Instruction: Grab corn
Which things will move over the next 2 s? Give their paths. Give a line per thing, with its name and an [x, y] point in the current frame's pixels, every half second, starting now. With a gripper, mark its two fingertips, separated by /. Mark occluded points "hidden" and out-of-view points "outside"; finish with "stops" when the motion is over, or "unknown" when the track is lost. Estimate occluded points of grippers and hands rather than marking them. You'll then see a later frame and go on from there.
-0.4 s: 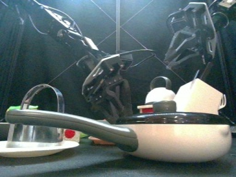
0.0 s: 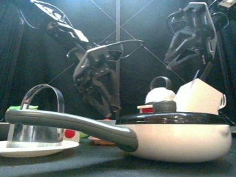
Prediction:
left gripper: [108, 116]/[117, 111] [61, 98]/[66, 95] [32, 100]/[38, 98] [25, 107]/[30, 104] [17, 115]/[22, 111]
right gripper: [165, 62]/[168, 68] [165, 65]/[168, 71] [165, 67]/[168, 73] [165, 68]/[168, 74] [165, 69]/[167, 76]

